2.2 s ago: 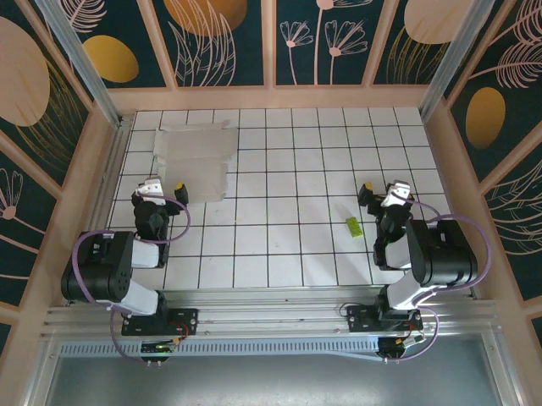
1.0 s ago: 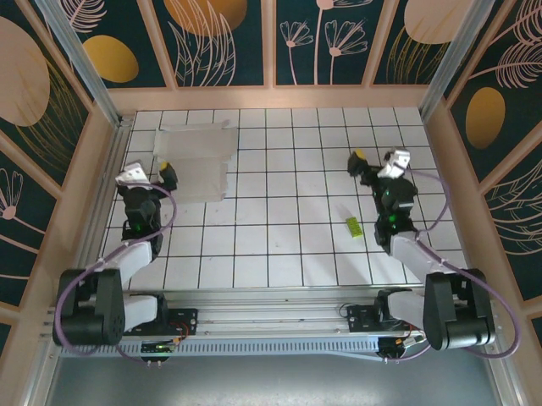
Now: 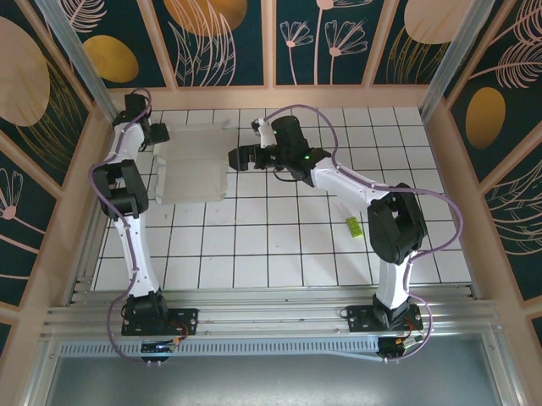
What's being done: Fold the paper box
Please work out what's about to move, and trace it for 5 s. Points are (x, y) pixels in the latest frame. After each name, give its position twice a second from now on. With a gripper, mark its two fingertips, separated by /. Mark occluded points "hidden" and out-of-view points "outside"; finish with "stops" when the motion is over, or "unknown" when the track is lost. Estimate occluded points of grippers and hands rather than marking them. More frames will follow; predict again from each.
white and blue paper box: (194, 162) (197, 161) (222, 143) (253, 169) (252, 173) (263, 168) (274, 190) (281, 206) (281, 206) (281, 203) (284, 199)
robot's left gripper: (140, 142)/(161, 137) (158, 146)/(159, 146) (181, 116)/(181, 116) (221, 132)/(221, 132) (222, 134)/(222, 134) (210, 134)/(223, 143) (200, 138)/(218, 148) (234, 154)/(246, 168) (247, 158)/(256, 171) (248, 154)/(251, 158) (254, 153)/(254, 153)
robot's right gripper: (229, 159)/(250, 155) (232, 160)/(254, 157) (283, 122)/(309, 117) (284, 139)/(300, 115) (279, 141)/(281, 135) (281, 130)/(281, 130) (281, 147)/(281, 146) (285, 163)/(285, 163) (285, 161)/(285, 161) (286, 161)/(286, 161) (278, 165)/(282, 153)

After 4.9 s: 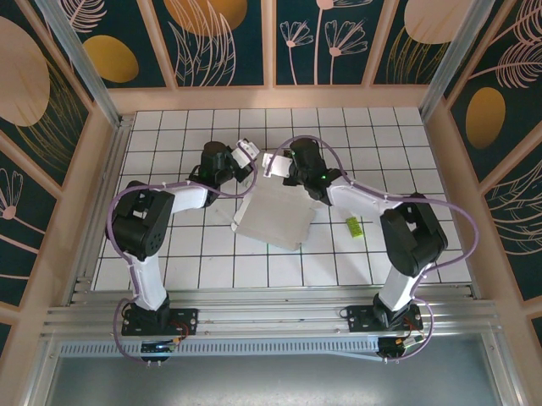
white and blue paper box: (282, 200) (291, 194) (294, 195) (293, 200) (292, 200) (291, 200) (288, 199) (286, 200) stops
robot's left gripper: (254, 153)/(254, 153) (258, 152)/(258, 152) (263, 152)/(263, 152) (266, 154)/(266, 154) (266, 153)/(266, 153) (267, 154)/(267, 154) (259, 156)/(265, 166) (257, 123)/(266, 125) (264, 152)/(272, 152) (257, 155)/(269, 155) (264, 158)/(271, 157)
robot's right gripper: (283, 164)/(284, 157) (305, 117)/(318, 109) (280, 150)/(288, 149) (284, 162)/(292, 164) (298, 157)/(304, 159) (294, 163)/(298, 164) (292, 165)/(297, 166) (291, 166)/(295, 167) stops

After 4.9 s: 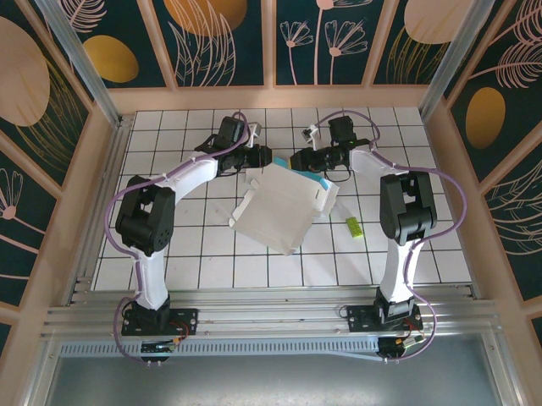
white and blue paper box: (284, 201) (283, 201) (283, 201) (283, 201) (283, 201) (283, 201) (271, 217) (268, 222) (267, 217) (279, 207) (284, 204)
robot's left gripper: (263, 158)/(270, 157) (255, 158)/(267, 158) (244, 178)/(255, 178) (247, 185)/(257, 185) (254, 182)/(259, 182) (260, 183)/(267, 184) (242, 164)/(255, 166) (234, 162)/(247, 164) (235, 168)/(248, 171) (237, 165)/(249, 170) (251, 168)/(260, 174)
robot's right gripper: (287, 166)/(293, 167) (287, 166)/(293, 167) (288, 166)/(293, 167) (288, 166)/(293, 167) (288, 166)/(293, 167) (288, 166)/(293, 166) (288, 168)/(294, 169) (295, 184)/(308, 185) (302, 196)/(305, 195) (306, 175)/(306, 175) (307, 170)/(307, 169)

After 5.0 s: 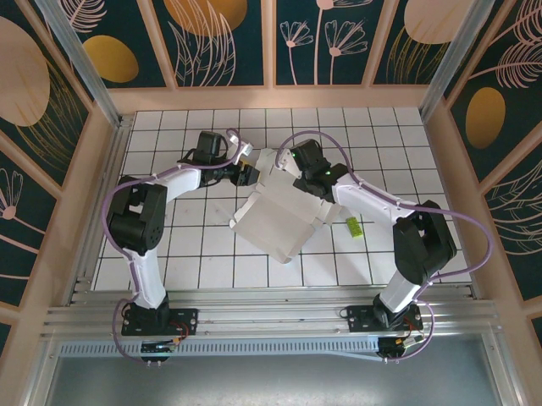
white and blue paper box: (284, 204) (285, 203) (285, 203) (285, 204) (289, 205) (295, 196) (295, 194) (295, 200) (295, 207) stops
robot's left gripper: (251, 168)/(260, 174) (256, 172)/(260, 174) (255, 182)/(258, 184) (250, 182)/(258, 185) (242, 140)/(250, 142) (255, 161)/(260, 162) (258, 164)/(262, 165) (261, 177)/(265, 179) (259, 181)/(264, 184) (254, 175)/(261, 181) (257, 175)/(263, 182)
robot's right gripper: (307, 170)/(307, 169) (304, 168)/(304, 168) (305, 169)/(305, 169) (304, 171)/(304, 171) (304, 172)/(304, 172) (302, 161)/(302, 161) (301, 162)/(301, 162) (302, 169)/(302, 169) (302, 179)/(302, 179) stops

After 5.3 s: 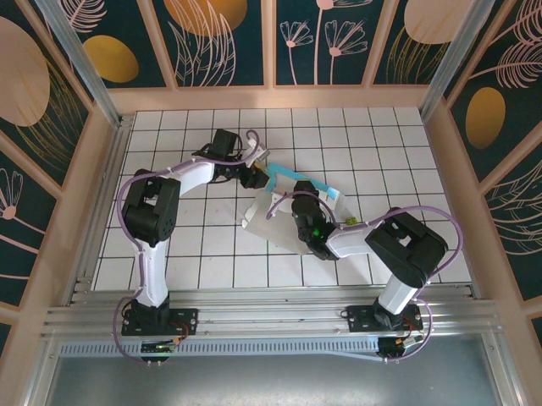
white and blue paper box: (294, 208) (291, 207) (289, 205) (286, 202) (285, 201) (285, 200) (277, 198) (271, 197) stops
robot's left gripper: (264, 173)/(269, 179) (265, 176)/(269, 179) (266, 173)/(270, 176) (270, 172)/(270, 172) (270, 170)/(270, 170) (269, 169)/(269, 170) (264, 167)/(267, 170) (264, 165)/(267, 167) (262, 163)/(266, 166) (250, 158)/(262, 165) (244, 122)/(259, 125)
robot's right gripper: (302, 181)/(302, 181) (302, 181)/(302, 181) (301, 181)/(301, 181) (299, 182)/(299, 180) (287, 169)/(308, 151) (300, 166)/(313, 168) (291, 181)/(299, 183) (287, 182)/(296, 183) (286, 183)/(295, 183) (286, 180)/(300, 180) (296, 161)/(312, 165)

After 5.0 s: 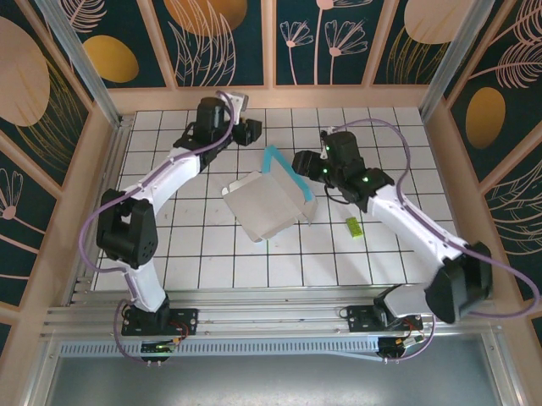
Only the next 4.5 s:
white and blue paper box: (270, 195) (270, 195) (272, 197) (281, 197) (290, 198) (290, 201) stops
robot's left gripper: (244, 121)/(259, 125) (261, 128)/(274, 131) (265, 144)/(277, 146) (261, 151)/(269, 151) (255, 165)/(264, 163) (254, 162)/(265, 159) (256, 160)/(265, 157) (259, 164)/(266, 162) stops
robot's right gripper: (297, 161)/(312, 165) (299, 191)/(310, 205) (302, 184)/(312, 197) (300, 171)/(312, 180) (303, 167)/(323, 175) (314, 159)/(333, 169) (315, 161)/(328, 170) (315, 167)/(324, 173) (324, 170)/(338, 180) (320, 198)/(334, 207)

